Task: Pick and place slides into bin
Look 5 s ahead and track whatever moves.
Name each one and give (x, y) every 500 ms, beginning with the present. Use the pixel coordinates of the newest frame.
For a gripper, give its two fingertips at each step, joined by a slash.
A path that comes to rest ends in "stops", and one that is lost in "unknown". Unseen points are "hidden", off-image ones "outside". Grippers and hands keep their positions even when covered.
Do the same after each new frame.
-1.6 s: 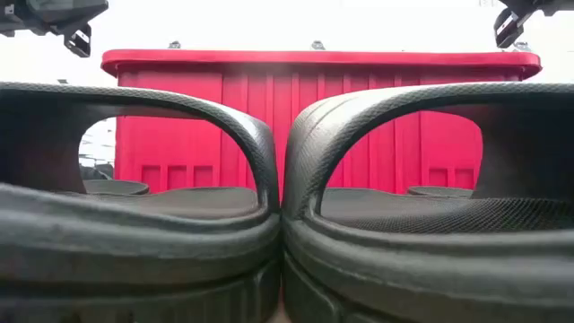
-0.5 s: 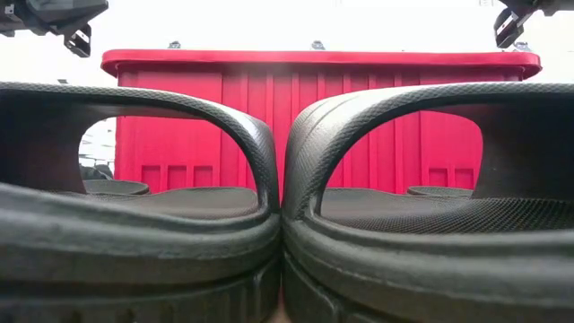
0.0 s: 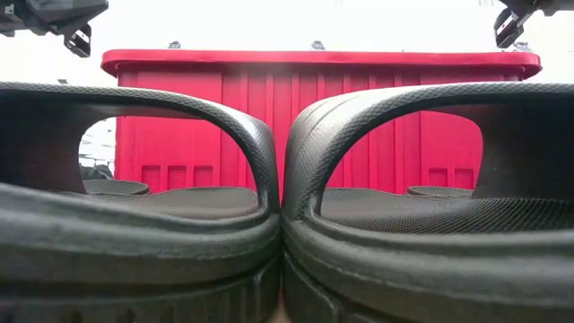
robot's left gripper: (106, 3)/(104, 1) (106, 3)/(104, 1) (106, 3)/(104, 1) (106, 3)/(104, 1) (106, 3)/(104, 1) outside outside outside outside outside (119, 0)/outside

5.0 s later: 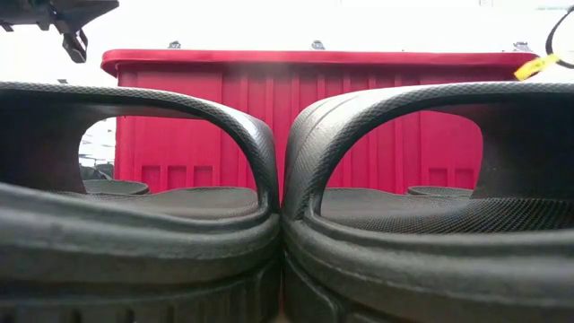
black slide sandal: hidden hidden hidden hidden hidden (507, 1) (450, 2) (397, 29) hidden hidden hidden
robot's left gripper: (119, 0)/outside (119, 1)/outside (124, 11)/(123, 8) (123, 11)/(123, 8) (123, 11)/(123, 8) (123, 10)/(123, 8) (125, 13)/(124, 11) (133, 27)/(132, 25) (139, 35)/(139, 33) stops
robot's right gripper: outside outside outside outside outside outside outside (401, 41)/(401, 41) (399, 118)/(399, 118) (419, 147)/(418, 148) (417, 149)/(417, 149)

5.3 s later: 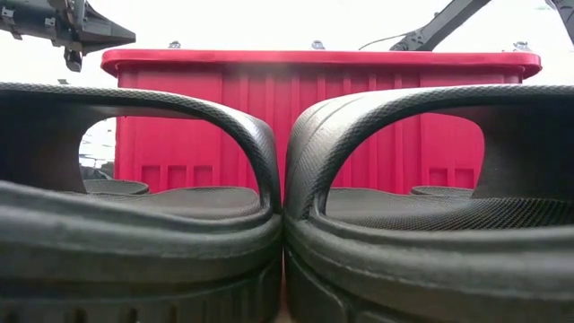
robot's left gripper: (140, 38)/(140, 36) (140, 38)/(140, 36) (140, 36)/(140, 35) (139, 32)/(139, 30) (138, 25)/(138, 23) (139, 24)/(138, 22) (139, 3)/(138, 0) outside outside outside outside
robot's right gripper: (432, 162)/(432, 162) (433, 171)/(432, 173) (437, 170)/(432, 177) (405, 98)/(403, 104) outside outside outside outside outside outside outside

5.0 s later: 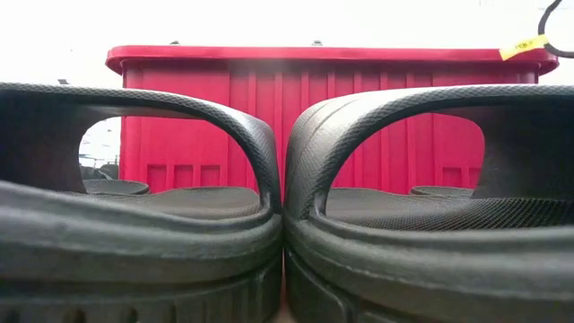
robot's left gripper: outside outside outside outside outside outside outside outside outside (186, 0)/outside (186, 0)/outside
robot's right gripper: outside outside outside outside outside outside (377, 32)/(377, 33) (368, 95)/(368, 96) (372, 141)/(372, 141) (380, 162)/(380, 162) (385, 169)/(384, 171)

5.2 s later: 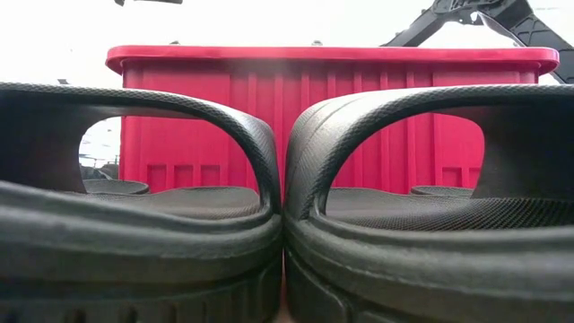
robot's left gripper: (186, 0)/outside (186, 0)/outside outside outside outside outside outside outside outside outside outside
robot's right gripper: (388, 170)/(386, 174) (380, 159)/(377, 166) outside outside outside outside outside outside outside outside outside

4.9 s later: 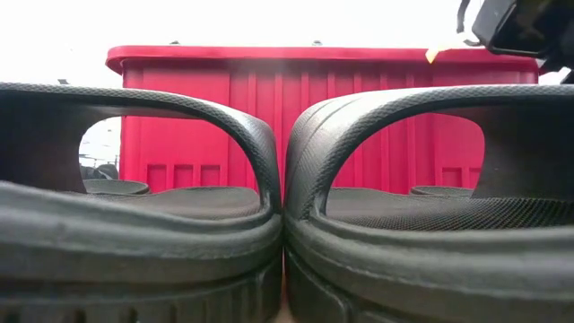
black slide sandal: (493, 199) (516, 194) (536, 158) hidden hidden (371, 13) (344, 45) hidden hidden hidden hidden
robot's right gripper: outside outside outside outside outside outside (329, 21)/(329, 22) (312, 79)/(312, 79) (330, 128)/(329, 129) (329, 155)/(328, 155) (333, 161)/(330, 164)

